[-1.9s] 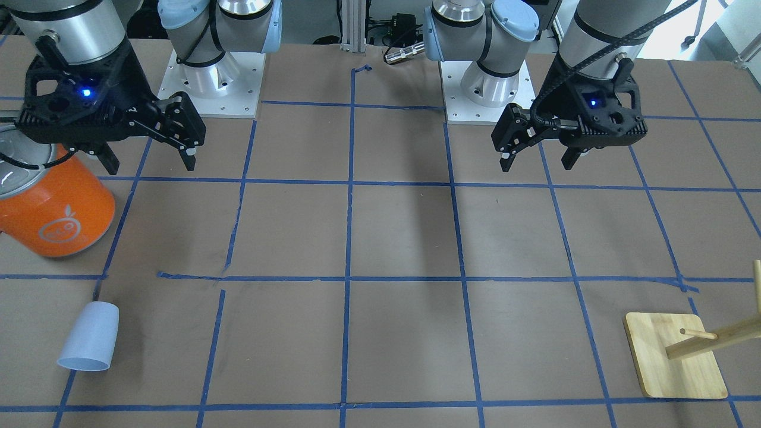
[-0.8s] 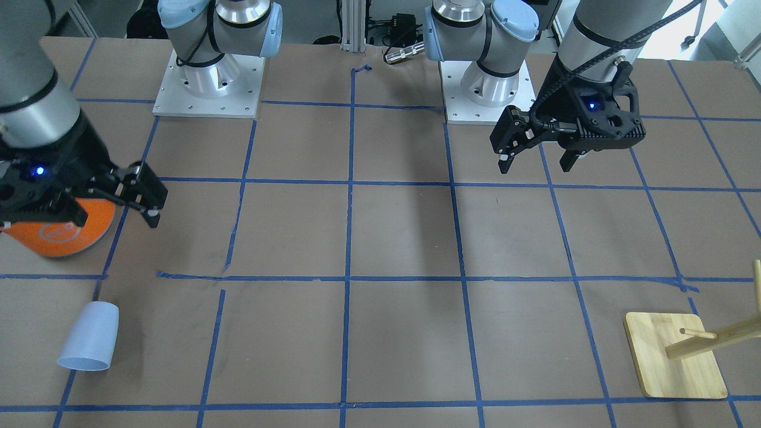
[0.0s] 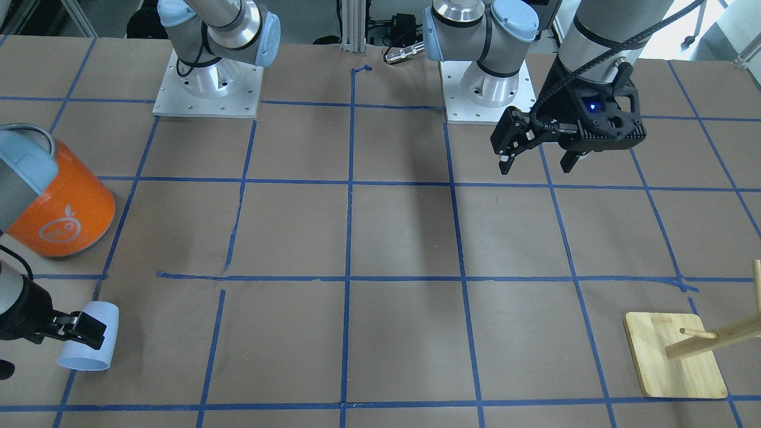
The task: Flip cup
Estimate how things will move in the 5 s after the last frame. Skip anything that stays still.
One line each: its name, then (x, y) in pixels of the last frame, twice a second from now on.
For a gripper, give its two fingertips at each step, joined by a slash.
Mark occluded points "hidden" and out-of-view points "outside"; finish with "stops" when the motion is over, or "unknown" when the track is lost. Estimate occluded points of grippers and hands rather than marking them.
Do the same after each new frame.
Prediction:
light blue cup: (90, 336) (92, 337) (93, 337) (94, 338) (93, 338) (93, 338) (93, 338) (130, 336) (171, 334) (218, 326) (274, 310)
robot's left gripper: (561, 169)/(505, 172) (560, 171)/(504, 173) (556, 177)/(501, 179) (558, 179)/(502, 180) (561, 185)/(505, 187) (564, 181)/(507, 183) (569, 179)/(511, 181) (570, 178)/(512, 180) (565, 178)/(507, 179) (561, 181)/(504, 182) (553, 170)/(498, 171)
robot's right gripper: (99, 343)/(45, 338) (114, 344)/(64, 342) (120, 347)/(70, 346) (122, 350)/(73, 351) (124, 348)/(74, 354) (122, 345)/(71, 354) (118, 348)/(84, 355) (106, 351)/(89, 354) (148, 352)/(131, 356) (253, 338)/(237, 342) (334, 312)/(320, 318)

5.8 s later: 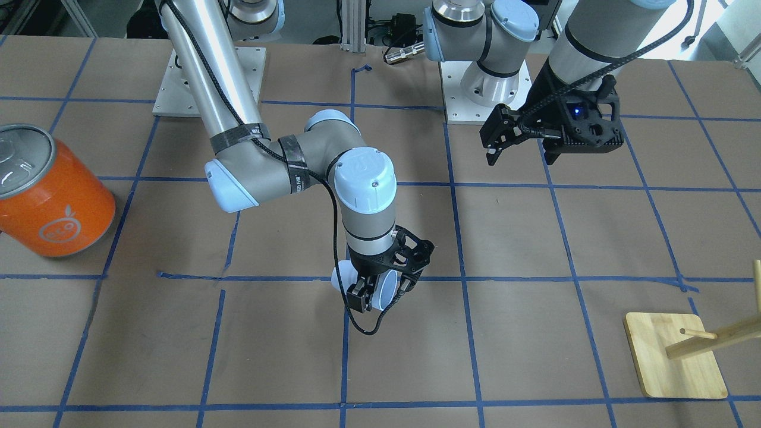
light blue cup: (365, 283) (367, 282) (375, 281) (382, 281) stops
robot's left gripper: (544, 161)/(491, 162) (544, 166)/(491, 167) (545, 167)/(493, 169) (544, 167)/(493, 169) (543, 175)/(492, 177) (536, 192)/(486, 194) (500, 222)/(455, 223) (459, 256)/(416, 254) (430, 278)/(389, 276) (423, 283)/(383, 281) (411, 279)/(372, 276)
robot's right gripper: (380, 284)/(374, 296) (383, 277)/(381, 290) (385, 272)/(384, 287) (386, 263)/(384, 291) (386, 259)/(383, 288) (358, 244)/(348, 275) (295, 212)/(256, 255) (225, 156)/(163, 188) (216, 132)/(148, 149) (212, 131)/(143, 138) (210, 131)/(142, 135)

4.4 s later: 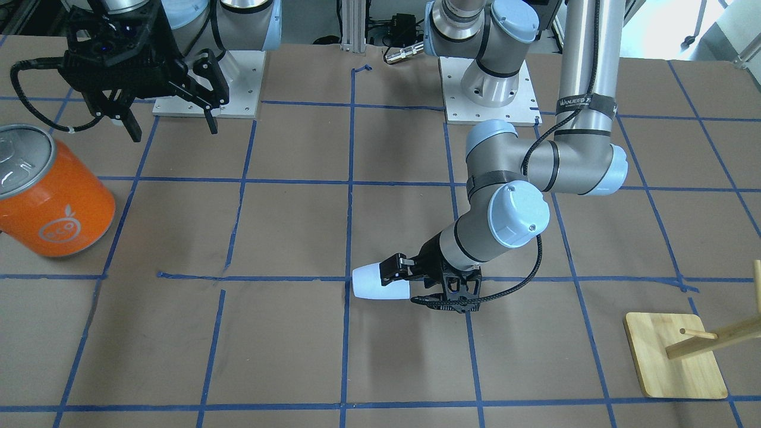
light blue cup: (382, 281) (382, 281) (382, 281) (378, 284) (388, 291) (435, 304) (489, 318) (533, 328) (544, 328) stops
robot's left gripper: (423, 283)/(384, 281) (413, 280)/(374, 277) (406, 274)/(368, 271) (397, 274)/(371, 272) (395, 281)/(383, 281) (417, 294)/(415, 294) (468, 305)/(466, 305) (517, 320)/(514, 319) (529, 325)/(526, 325) (531, 323)/(529, 323) (551, 313)/(518, 309)
robot's right gripper: (213, 132)/(145, 139) (210, 130)/(141, 134) (209, 136)/(142, 139) (208, 137)/(141, 140) (209, 137)/(142, 140) (209, 136)/(143, 139) (208, 137)/(141, 140) (193, 145)/(161, 146) (177, 149)/(176, 149) (207, 141)/(142, 144) (199, 147)/(155, 149)

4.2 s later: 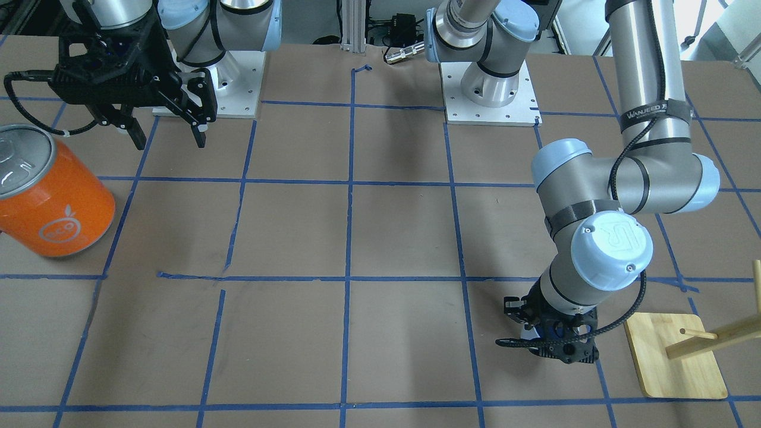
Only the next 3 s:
robot's left gripper: (531, 325)/(528, 324) (532, 323)/(528, 322) (560, 303)/(519, 299) (596, 235)/(536, 235) (590, 173)/(530, 175) (570, 165)/(513, 167) (558, 161)/(502, 161)
robot's right gripper: (178, 149)/(175, 149) (208, 141)/(142, 144) (183, 150)/(172, 151) (192, 147)/(160, 148) (180, 150)/(174, 150) (176, 151)/(176, 151) (208, 139)/(141, 141)

